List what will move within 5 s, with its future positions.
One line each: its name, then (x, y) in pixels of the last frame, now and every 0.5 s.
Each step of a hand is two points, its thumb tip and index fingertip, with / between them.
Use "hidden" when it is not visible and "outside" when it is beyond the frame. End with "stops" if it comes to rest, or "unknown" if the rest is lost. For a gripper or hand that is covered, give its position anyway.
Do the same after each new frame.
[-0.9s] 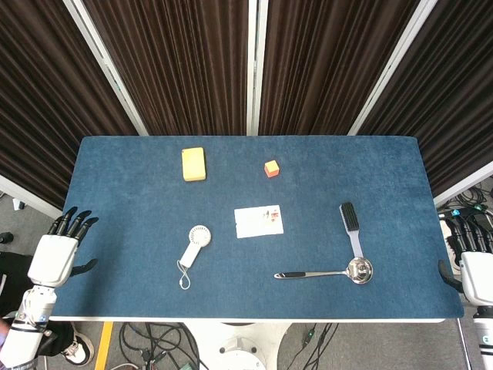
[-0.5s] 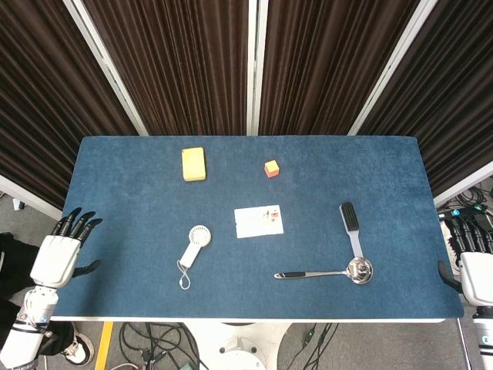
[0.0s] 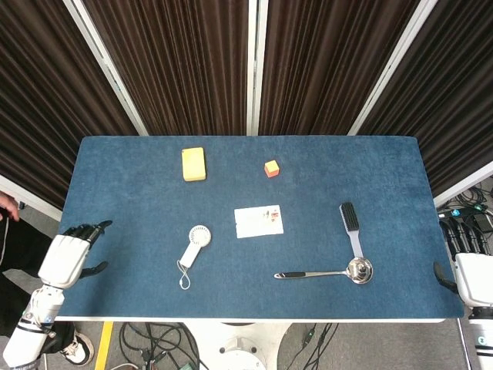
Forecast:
left robot hand: (106, 264)/(111, 222) (129, 268)/(142, 241) (151, 275)/(166, 251) (168, 278)/(185, 256) (177, 273)/(195, 252) (178, 269)/(195, 248) (176, 268)/(194, 247) (177, 268)/(195, 247) (177, 268)/(194, 247) (171, 261)/(187, 238) (134, 251)/(143, 219)
right robot hand: (435, 264)/(441, 222) (440, 263)/(445, 222) (440, 263)/(445, 222) (440, 263)/(446, 222) (442, 262)/(448, 221) (444, 263)/(451, 222) (445, 263)/(452, 222) (445, 263)/(452, 222) (443, 263)/(450, 222) (443, 263)/(449, 221) (439, 261)/(445, 220)

